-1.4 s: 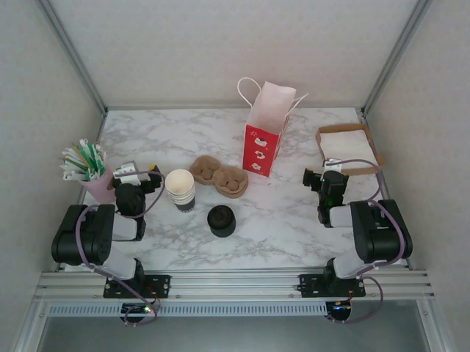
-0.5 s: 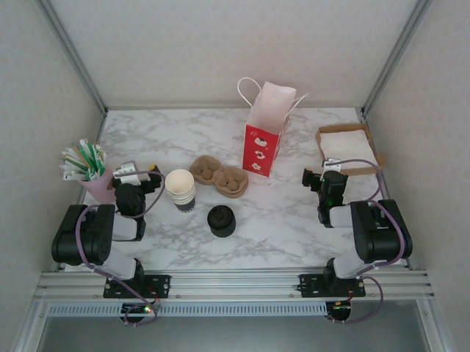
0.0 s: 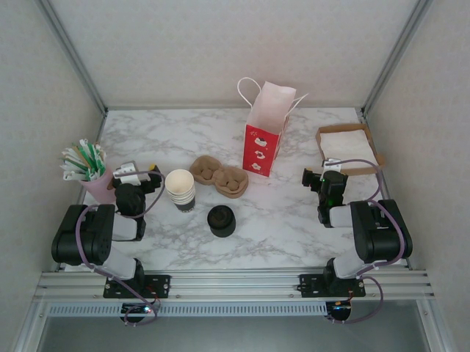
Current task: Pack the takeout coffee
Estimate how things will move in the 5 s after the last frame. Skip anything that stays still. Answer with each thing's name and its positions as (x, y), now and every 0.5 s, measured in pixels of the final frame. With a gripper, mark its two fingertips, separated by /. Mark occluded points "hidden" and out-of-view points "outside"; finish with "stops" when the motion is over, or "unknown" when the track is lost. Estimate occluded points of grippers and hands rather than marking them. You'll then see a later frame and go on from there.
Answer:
robot's left gripper: (126, 171)/(151, 165) (113, 164)/(139, 156) (98, 151)/(119, 136) (139, 164)/(155, 149) (185, 167)/(201, 164) (187, 179)/(201, 180) (188, 181)/(196, 181) (189, 183)/(195, 184) (190, 184)/(191, 184) (188, 181)/(188, 181) (183, 178)/(183, 178)
robot's right gripper: (311, 169)/(335, 173) (314, 158)/(340, 162) (321, 146)/(347, 157) (299, 166)/(319, 178) (266, 185)/(287, 190) (265, 190)/(287, 194) (264, 190)/(286, 194) (264, 190)/(286, 194) (262, 191)/(285, 195) (257, 193)/(279, 197) (236, 186)/(252, 193)

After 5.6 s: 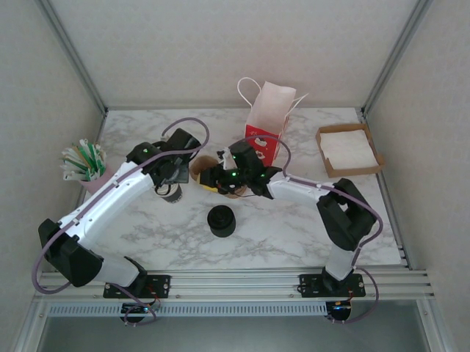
single paper coffee cup: (167, 179) (167, 180) (166, 181) (166, 182) (163, 175) (161, 168) (176, 162) (223, 181) (255, 199) (264, 207) (264, 208)
robot's left gripper: (172, 172)/(172, 172) (169, 173)/(169, 173) (170, 174)/(170, 174) (170, 174)/(170, 174) (170, 175)/(170, 175) (164, 161)/(164, 161) (176, 151)/(176, 151) (237, 175)/(237, 175) (269, 199)/(269, 199) (275, 203)/(287, 209) (248, 186)/(276, 197)
robot's right gripper: (198, 183)/(203, 186) (181, 182)/(185, 186) (176, 181)/(180, 185) (175, 182)/(179, 187) (175, 185)/(179, 190) (174, 182)/(182, 190) (195, 175)/(213, 181) (287, 187)/(315, 197) (311, 196)/(338, 209) (311, 198)/(338, 211) (300, 185)/(329, 193)

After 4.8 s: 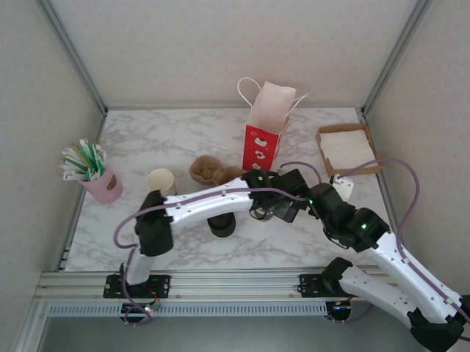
robot's left gripper: (264, 196)/(289, 209) (210, 186)/(237, 188) (194, 214)/(203, 211) (190, 226)/(192, 225) (191, 227)/(193, 226) (191, 226)/(193, 225) (191, 226)/(193, 225) (191, 227)/(193, 225) (192, 226)/(194, 225) (199, 228)/(202, 225) (203, 227)/(205, 225)
robot's right gripper: (308, 194)/(336, 205) (274, 186)/(303, 185) (231, 200)/(256, 188) (212, 213)/(233, 198) (210, 219)/(229, 203) (210, 221)/(229, 205) (211, 223)/(227, 208) stops

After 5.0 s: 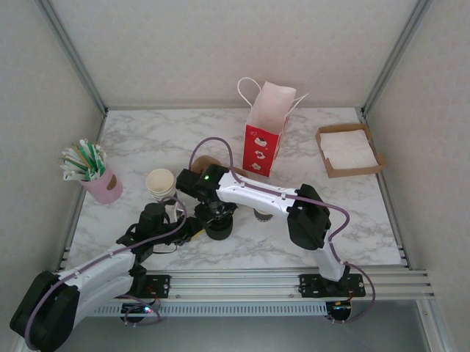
single black cup lid: (219, 217) (220, 217) (229, 210) (245, 203) (274, 201) (269, 203) (267, 202) stops
robot's left gripper: (203, 227)/(205, 225) (204, 229)/(205, 227) (200, 227)/(204, 223) (197, 212)/(210, 202) (205, 195)/(223, 187) (202, 192)/(221, 184) stops
robot's right gripper: (210, 222)/(226, 211) (209, 222)/(226, 212) (209, 214)/(227, 203) (236, 199)/(256, 191) (264, 198)/(284, 193) (258, 200)/(277, 194) (257, 200)/(275, 194) (256, 200)/(275, 194) (255, 200)/(274, 194) (257, 199)/(275, 193) (257, 196)/(276, 191)

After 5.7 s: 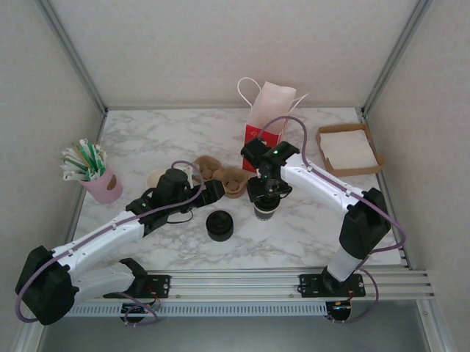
robot's left gripper: (206, 193)/(223, 187) (206, 193)/(223, 187) (206, 193)/(223, 187) (211, 194)/(223, 189) (211, 194)/(223, 190) (211, 194)/(223, 190) (213, 191)/(225, 187) (226, 189)/(233, 187) (244, 185)/(247, 185) (250, 186)/(252, 186) (257, 199)/(259, 199)
robot's right gripper: (257, 197)/(276, 192) (258, 198)/(276, 193) (256, 199)/(275, 194) (256, 199)/(274, 194) (257, 200)/(275, 195) (256, 200)/(275, 195) (253, 204)/(276, 196) (258, 200)/(279, 194) (285, 206)/(285, 206) (277, 204)/(277, 204) (276, 197)/(276, 197)

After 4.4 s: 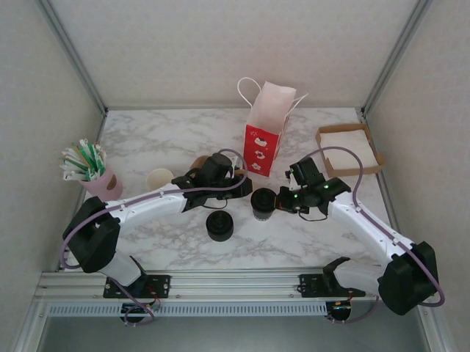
red paper bag with handles: (267, 129) (267, 129) (267, 129) (267, 129) (267, 129) (267, 129) (267, 129) (267, 129) (267, 129) (275, 132) (284, 136)
robot's left gripper: (249, 186)/(252, 186) (255, 196)/(258, 196) (261, 202)/(263, 202) (242, 185)/(245, 185) (247, 192)/(249, 191) (247, 193)/(249, 192) (246, 193)/(248, 192) (231, 166)/(243, 163) (228, 116)/(236, 112) (249, 133)/(253, 130) (270, 152)/(275, 150)
robot's right gripper: (277, 205)/(277, 205) (276, 198)/(276, 198) (276, 193)/(276, 193) (277, 200)/(277, 200) (273, 202)/(273, 202) (272, 202)/(272, 202) (273, 202)/(275, 203) (273, 165)/(284, 168) (269, 145)/(294, 150) (285, 145)/(314, 151) (278, 126)/(303, 128)

